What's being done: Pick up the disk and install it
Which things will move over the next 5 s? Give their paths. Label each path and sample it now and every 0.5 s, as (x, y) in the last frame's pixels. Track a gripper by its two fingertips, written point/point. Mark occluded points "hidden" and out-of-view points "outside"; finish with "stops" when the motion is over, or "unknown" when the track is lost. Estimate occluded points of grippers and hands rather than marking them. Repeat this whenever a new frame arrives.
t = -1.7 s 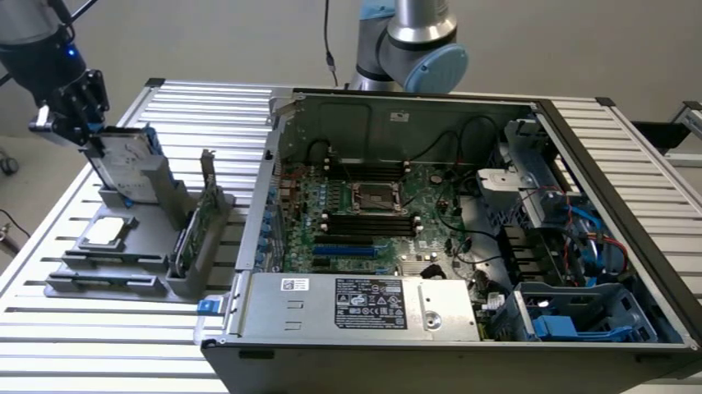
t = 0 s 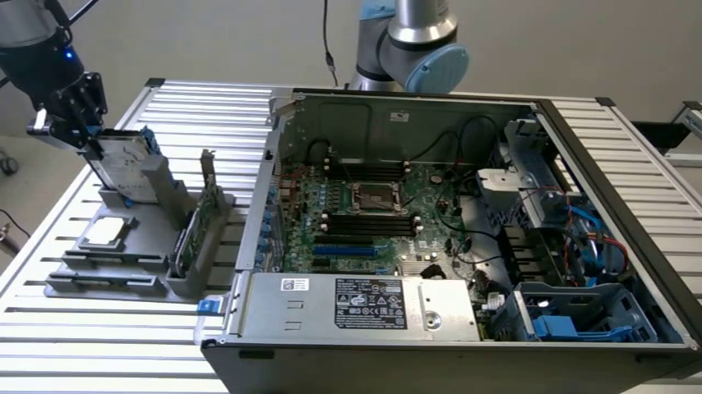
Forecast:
hard disk in blue caddy: (133, 170) (133, 169) (132, 168) (129, 163) (126, 156) (123, 149) (119, 140) (115, 129) (116, 117) (119, 104) (121, 91)
gripper: (105, 149)/(99, 160) (105, 149)/(99, 160) (104, 147)/(98, 158) (102, 143)/(96, 153) (100, 136)/(93, 146) (97, 129)/(90, 140) (94, 121)/(87, 132) (89, 110)/(81, 120) (83, 96)/(75, 107) (84, 83)/(76, 94) (90, 69)/(81, 80)

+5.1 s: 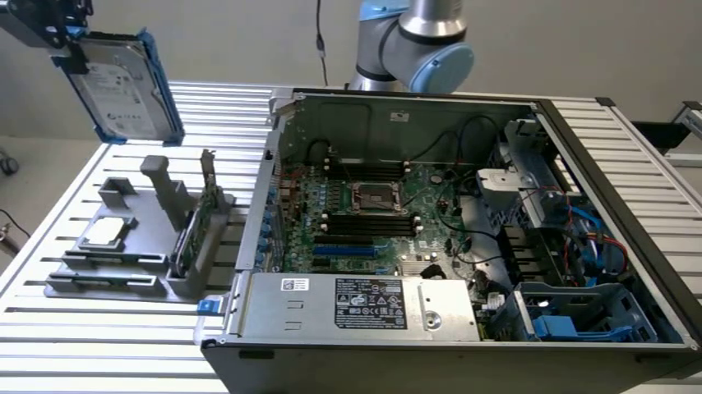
hard disk in blue caddy: (122, 89) (131, 75) (141, 61) (157, 56) (172, 59) (186, 64) (200, 70) (213, 76) (227, 82) (240, 89) (255, 98)
gripper: (91, 66)/(83, 77) (99, 50)/(91, 61) (108, 34)/(100, 44) (123, 27)/(114, 37) (140, 30)/(132, 41) (157, 35)/(150, 46) (174, 40)/(167, 52) (190, 47)/(184, 59) (203, 54)/(197, 67) (212, 63)/(206, 77) (222, 72)/(217, 87)

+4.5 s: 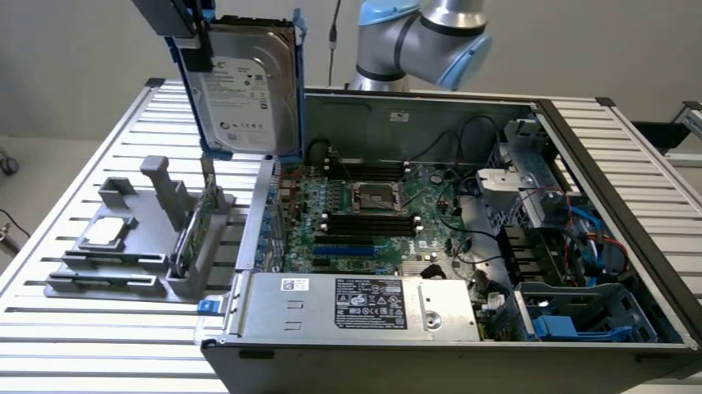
hard disk in blue caddy: (240, 89) (255, 98) (269, 107) (286, 116) (311, 125) (336, 134) (361, 144) (394, 153) (429, 162) (464, 171) (499, 180)
gripper: (212, 63)/(206, 77) (222, 72)/(217, 87) (234, 82)/(229, 98) (251, 91)/(247, 107) (273, 99)/(270, 116) (297, 107)/(295, 126) (323, 116)/(322, 135) (351, 124)/(351, 145) (380, 133)/(382, 154) (412, 143)/(416, 165) (450, 154)/(456, 178)

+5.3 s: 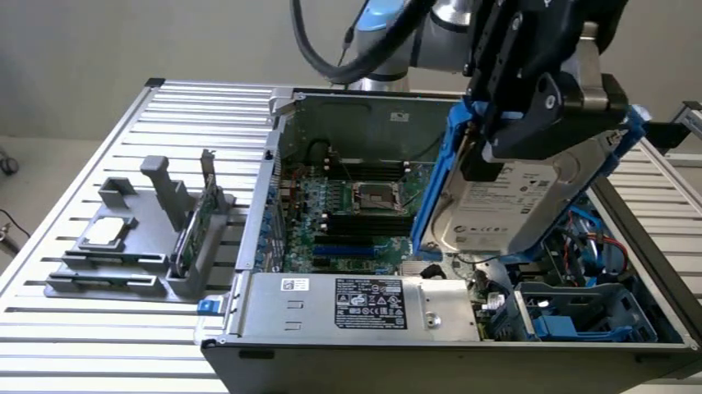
hard disk in blue caddy: (520, 185) (547, 197) (574, 210) (599, 222) (616, 232) (628, 240) (630, 244) stops
gripper: (470, 160)/(478, 185) (505, 171)/(515, 196) (541, 180)/(553, 207) (574, 190)/(589, 217) (601, 199)/(617, 226) (622, 208)/(639, 234) (626, 215)/(642, 242) stops

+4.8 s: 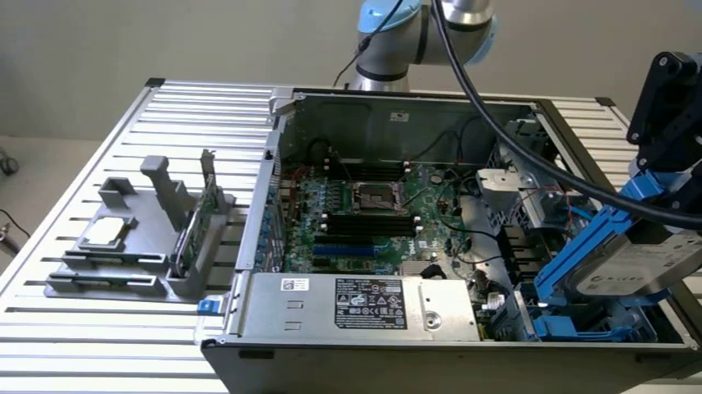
hard disk in blue caddy: (630, 248) (628, 250) (626, 251) (621, 253) (617, 254) (614, 255) (613, 255) (613, 258) (612, 260) stops
gripper: (624, 218)/(641, 245) (624, 219)/(640, 246) (621, 220)/(637, 246) (616, 223)/(633, 249) (612, 224)/(628, 251) (610, 224)/(625, 250) (609, 225)/(624, 251) (609, 229)/(625, 255) stops

